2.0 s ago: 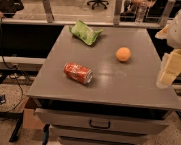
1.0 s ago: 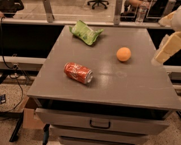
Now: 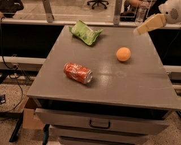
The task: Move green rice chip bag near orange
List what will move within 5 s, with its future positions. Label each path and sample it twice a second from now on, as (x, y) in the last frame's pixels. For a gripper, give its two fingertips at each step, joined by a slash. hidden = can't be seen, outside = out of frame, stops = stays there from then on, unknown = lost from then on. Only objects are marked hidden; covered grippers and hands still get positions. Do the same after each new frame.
robot gripper: (135, 33)/(138, 29) (133, 28)/(135, 26) (129, 28)/(132, 25) (122, 29)/(125, 26) (116, 30)/(118, 27) (109, 32)/(111, 29) (102, 33)/(104, 30) (97, 36)/(99, 33) (92, 37)/(95, 33) (91, 37)/(93, 33) (89, 38)/(92, 33)

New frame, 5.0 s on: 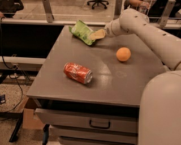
green rice chip bag: (85, 33) (85, 33) (85, 33) (79, 33) (78, 33) (79, 33) (84, 33) (95, 34) (105, 36) (111, 38) (113, 39)
robot gripper: (89, 38)/(92, 33) (86, 38)/(89, 33) (84, 37)/(87, 33) (84, 38)/(86, 34) (84, 39)/(85, 36) (86, 38)/(86, 36) (93, 34)/(94, 32) (104, 34)/(104, 32) (114, 35)/(114, 33) (120, 38)/(120, 36) (123, 40)/(124, 38)

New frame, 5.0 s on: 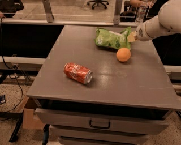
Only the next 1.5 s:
robot gripper: (123, 40)/(124, 38) (123, 41)/(124, 37) (125, 38)/(126, 35) (132, 31)/(134, 29)

